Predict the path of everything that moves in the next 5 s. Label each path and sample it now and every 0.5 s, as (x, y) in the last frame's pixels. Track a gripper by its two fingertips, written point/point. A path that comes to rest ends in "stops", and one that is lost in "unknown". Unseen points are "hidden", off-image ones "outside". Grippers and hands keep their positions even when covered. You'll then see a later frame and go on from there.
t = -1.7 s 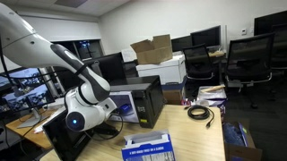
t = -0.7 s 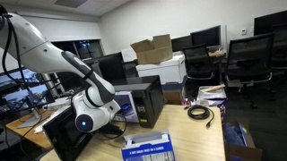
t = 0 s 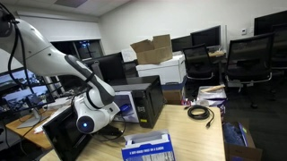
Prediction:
blue snack packet: (123, 110) (123, 110) (123, 110) (123, 110) (123, 110) (123, 110) (123, 110) (120, 109) (117, 109) (113, 110) (108, 116)
black robot gripper: (112, 115)/(121, 112) (111, 114)/(120, 111) (111, 114)/(120, 111) (111, 114)/(120, 111) (112, 114)/(121, 111) (114, 114)/(122, 111) (118, 113)/(122, 112) (116, 112)/(119, 111) (113, 111)/(115, 109) (109, 111)/(111, 110) (102, 115)/(104, 114)

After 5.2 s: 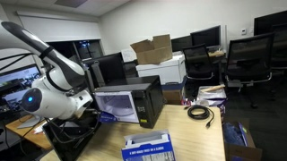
blue snack packet: (106, 118) (101, 115) (100, 117) (97, 128) (101, 129) (104, 123) (116, 159) stops
black robot gripper: (100, 117)/(101, 115) (95, 113)/(96, 112) (94, 115)/(96, 114) (93, 126)/(95, 124) (97, 121)/(99, 119) (97, 109)/(100, 108) (98, 104)/(103, 102) (101, 116)/(111, 114) (101, 130)/(115, 128) (97, 144)/(114, 141) (98, 152)/(115, 150)

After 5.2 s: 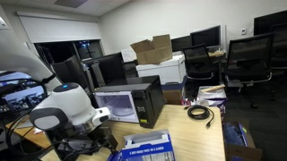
blue snack packet: (116, 159) (116, 159) (116, 159) (113, 158) (111, 149) (112, 131) (112, 112) (121, 114) (114, 120) (118, 121) (130, 118)
black robot gripper: (99, 156)/(115, 153) (102, 159)/(118, 158) (110, 159)/(117, 159) (111, 156)/(114, 155) (110, 145)/(113, 144) (109, 128)/(112, 126) (108, 110)/(110, 108) (113, 112)/(116, 111) (108, 122)/(110, 119) (113, 124)/(115, 121) (125, 120)/(126, 118)

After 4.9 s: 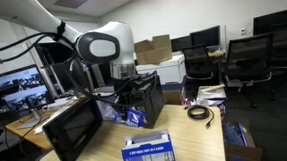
blue snack packet: (130, 118) (132, 118) (133, 119) (133, 119) (132, 119) (132, 119) (132, 119) (132, 119) (133, 119) (134, 119) (138, 122)
black robot gripper: (124, 120)/(126, 118) (127, 121)/(128, 118) (127, 122)/(129, 119) (127, 122)/(128, 119) (126, 122)/(128, 119) (126, 122)/(128, 119) (126, 122)/(128, 119) (126, 122)/(128, 119) (127, 122)/(129, 119) (128, 122)/(130, 119) (132, 125)/(134, 123)

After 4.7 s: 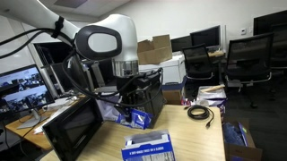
blue snack packet: (135, 119) (139, 123) (145, 125) (149, 128) (147, 130) (141, 131) (141, 138) (146, 145) (150, 133) (149, 122) (149, 121)
blue and white carton: (148, 149) (148, 149) (148, 149) (148, 149) (148, 148) (149, 147) (150, 148) (152, 149) (155, 148) stops
black robot gripper: (129, 122)/(130, 119) (134, 127)/(135, 124) (140, 130)/(141, 127) (144, 132)/(145, 129) (142, 135)/(143, 132) (136, 136)/(136, 133) (137, 143)/(137, 140) (141, 150)/(142, 147) (145, 138)/(146, 135) (144, 127)/(145, 124) (144, 126)/(144, 123)

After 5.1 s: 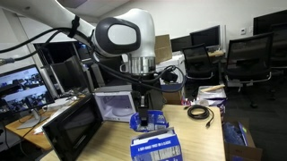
blue snack packet: (149, 121) (150, 125) (153, 128) (157, 130) (161, 132) (163, 130) (161, 124) (147, 122) (148, 124) (151, 124) (154, 120)
black robot gripper: (144, 126)/(144, 123) (145, 131)/(145, 128) (148, 133)/(148, 130) (152, 136)/(152, 133) (155, 138)/(155, 135) (157, 136)/(157, 132) (156, 129)/(156, 126) (142, 126)/(143, 123) (144, 129)/(144, 125) (147, 129)/(147, 125) (150, 125)/(150, 121)

